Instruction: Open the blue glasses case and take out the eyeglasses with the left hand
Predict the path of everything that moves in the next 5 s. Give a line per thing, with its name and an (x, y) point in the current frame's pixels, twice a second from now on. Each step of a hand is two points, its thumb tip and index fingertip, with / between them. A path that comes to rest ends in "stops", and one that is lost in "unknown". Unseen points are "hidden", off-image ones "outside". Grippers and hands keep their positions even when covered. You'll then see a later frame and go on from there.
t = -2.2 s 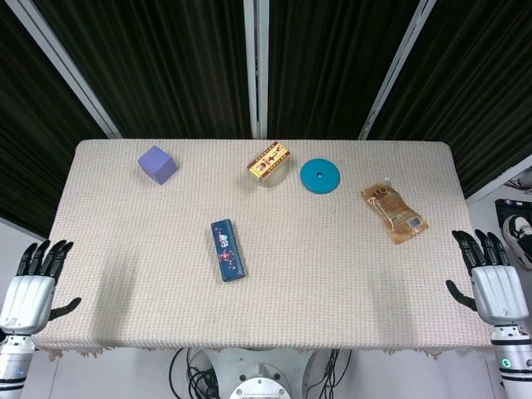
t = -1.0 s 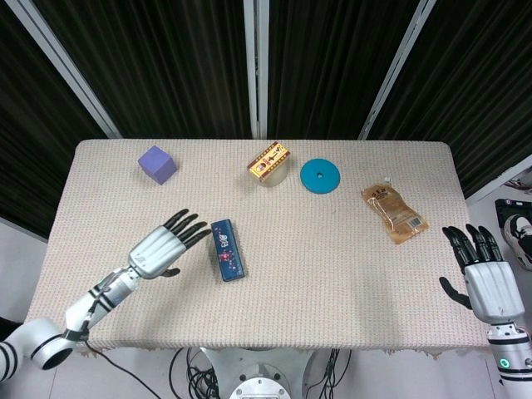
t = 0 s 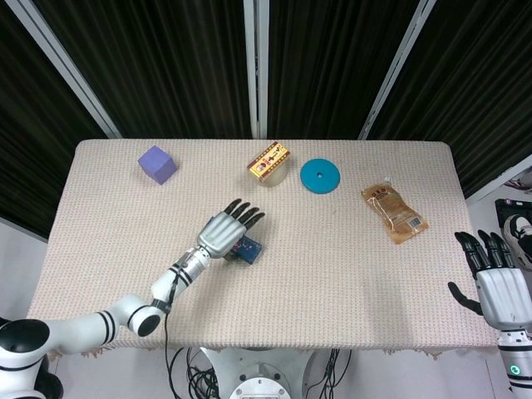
blue glasses case: (234, 241) (234, 241) (234, 241) (234, 240) (232, 237) (231, 232) (233, 226) (234, 225) (233, 227) (228, 232) (207, 244)
thin-framed eyeglasses: hidden hidden hidden hidden hidden (229, 234) (229, 234) (229, 234) (227, 236) (219, 237) (193, 239)
left robot hand: (235, 256)/(264, 214) (226, 251)/(245, 221) (225, 248)/(240, 225) (225, 246)/(238, 226) (226, 238)/(237, 220) (226, 222)/(236, 207) (227, 220)/(237, 205) (237, 254)/(250, 235) (236, 263)/(249, 245) (224, 263)/(235, 246) (189, 255)/(197, 234)
right robot hand: (450, 283)/(455, 233) (448, 284)/(454, 234) (449, 285)/(455, 235) (450, 285)/(457, 236) (453, 286)/(461, 236) (456, 287)/(465, 237) (457, 287)/(466, 237) (453, 287)/(461, 238) stops

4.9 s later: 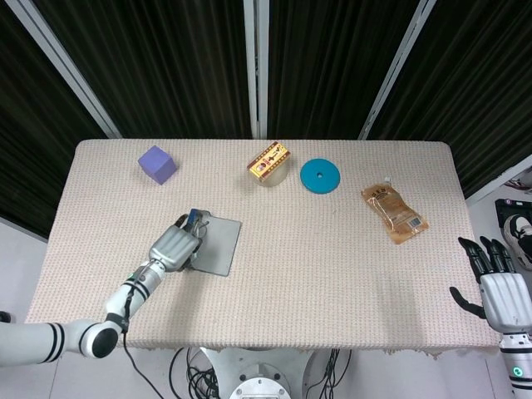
blue glasses case: (211, 243) (191, 249) (193, 254) (195, 262) (195, 263) (195, 263) (195, 263) (197, 260) (209, 242) (219, 227) (225, 225)
thin-framed eyeglasses: (196, 239) (180, 240) (186, 243) (197, 248) (199, 249) (199, 249) (198, 248) (200, 245) (209, 230) (216, 234) (218, 251)
left robot hand: (194, 259)/(203, 237) (167, 239)/(175, 223) (187, 230)/(196, 209) (205, 244)/(217, 223) (205, 246)/(215, 229) (203, 247)/(209, 233) (202, 246)/(208, 235) (203, 242)/(209, 231) (211, 227)/(218, 212) (222, 217)/(231, 196) (229, 224)/(240, 202)

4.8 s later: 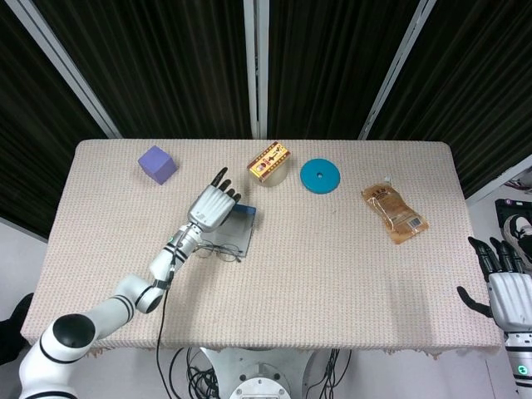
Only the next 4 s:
thin-framed eyeglasses: (218, 251) (218, 252) (218, 252) (218, 252) (218, 254) (221, 254) (206, 259) (190, 282) (198, 288)
left robot hand: (229, 216)/(239, 196) (229, 235)/(241, 212) (220, 249)/(228, 231) (215, 257)/(220, 244) (217, 254)/(219, 247) (220, 254)/(223, 247) (204, 260)/(206, 253) (183, 282)/(187, 266) (185, 285)/(191, 230)
right robot hand: (459, 288)/(469, 238) (451, 286)/(460, 236) (448, 285)/(456, 236) (447, 284)/(454, 235) (448, 285)/(455, 235) (449, 284)/(455, 235) (448, 283)/(455, 234) (447, 283)/(453, 234) (451, 283)/(458, 234)

